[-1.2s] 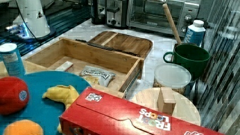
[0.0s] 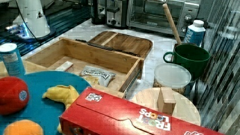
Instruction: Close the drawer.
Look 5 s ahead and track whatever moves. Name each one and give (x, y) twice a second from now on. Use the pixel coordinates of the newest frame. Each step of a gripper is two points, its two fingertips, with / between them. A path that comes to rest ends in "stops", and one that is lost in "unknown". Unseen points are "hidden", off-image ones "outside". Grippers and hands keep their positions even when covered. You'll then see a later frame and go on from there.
wooden drawer with black handle: (86, 69) (86, 69) (86, 69) (86, 69) (86, 69) (85, 69) (84, 70) (82, 71) (79, 74) (67, 84) (56, 95)
black robot gripper: outside (119, 1)/(120, 1) (117, 12)/(118, 11) (114, 25)/(115, 24) (111, 36)/(112, 36) (109, 45)/(111, 44) (108, 48)/(109, 47) (106, 51)/(107, 50) (104, 54)/(105, 53) (93, 65)/(94, 63) (82, 75)/(84, 73)

